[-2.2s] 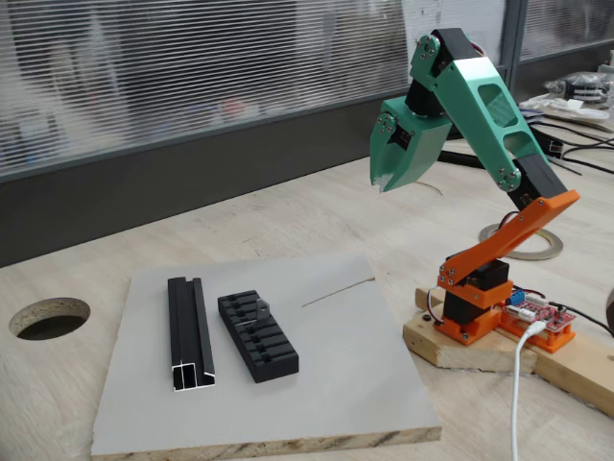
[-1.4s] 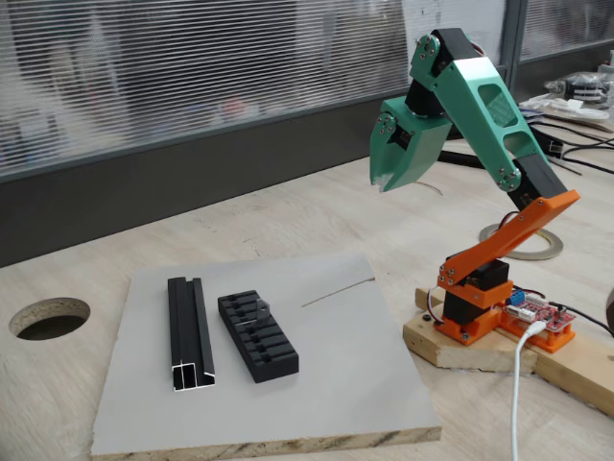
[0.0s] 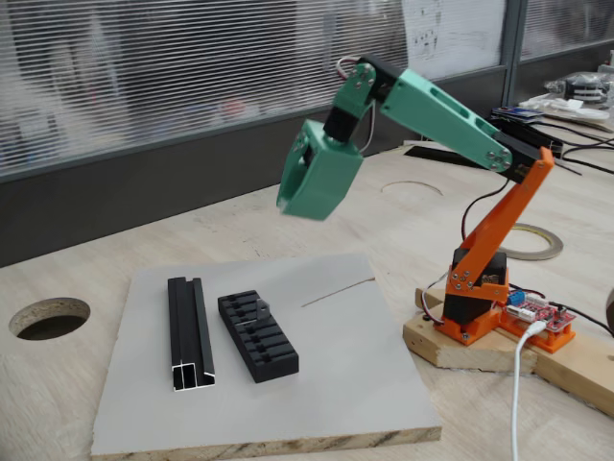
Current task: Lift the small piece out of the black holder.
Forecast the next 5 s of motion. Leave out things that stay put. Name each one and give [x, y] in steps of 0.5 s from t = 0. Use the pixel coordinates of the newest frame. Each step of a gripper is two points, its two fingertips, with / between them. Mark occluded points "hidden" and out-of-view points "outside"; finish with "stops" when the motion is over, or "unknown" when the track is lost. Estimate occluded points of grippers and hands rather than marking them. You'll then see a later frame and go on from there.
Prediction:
gripper: [306, 236]/[305, 231] [304, 274]/[304, 270] [304, 274]/[303, 270] [305, 276]/[304, 265] [308, 304]/[301, 287] [288, 321]/[281, 303] [299, 330]/[288, 312] [301, 326]/[290, 309] [302, 322]/[294, 304] [302, 325]/[292, 307] [301, 327]/[291, 309]

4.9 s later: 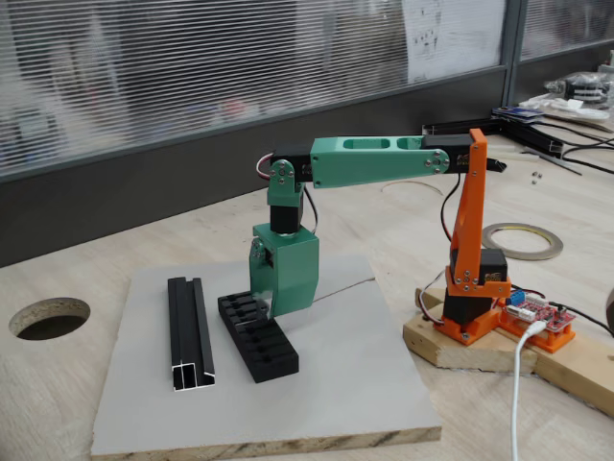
small metal bracket: [258, 313] [258, 313] [258, 313] [258, 313] [256, 315] [252, 318] [238, 307] [202, 252] [205, 219] [220, 218] [220, 218]
gripper: [301, 327]/[291, 309] [301, 332]/[291, 315] [293, 327]/[283, 309] [296, 332]/[286, 315] [295, 334]/[288, 321] [295, 333]/[292, 327] [278, 316]/[278, 316] [228, 263]/[228, 263] [228, 227]/[228, 227] [250, 229]/[250, 229] [250, 229]/[250, 229]

